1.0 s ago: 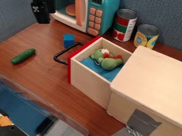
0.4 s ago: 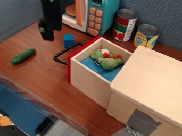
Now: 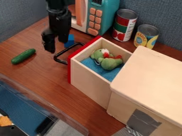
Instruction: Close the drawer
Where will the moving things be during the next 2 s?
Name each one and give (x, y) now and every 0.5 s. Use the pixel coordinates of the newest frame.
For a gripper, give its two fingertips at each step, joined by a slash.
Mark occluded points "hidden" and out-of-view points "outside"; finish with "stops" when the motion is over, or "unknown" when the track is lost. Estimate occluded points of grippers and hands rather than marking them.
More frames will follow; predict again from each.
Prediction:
wooden drawer with red front and black handle: (100, 69) (100, 69) (116, 79) (133, 90) (141, 96)
black robot gripper: (52, 53)/(64, 42) (52, 61)/(65, 52) (63, 74)/(77, 66) (78, 83)/(91, 75) (87, 87)/(98, 78)

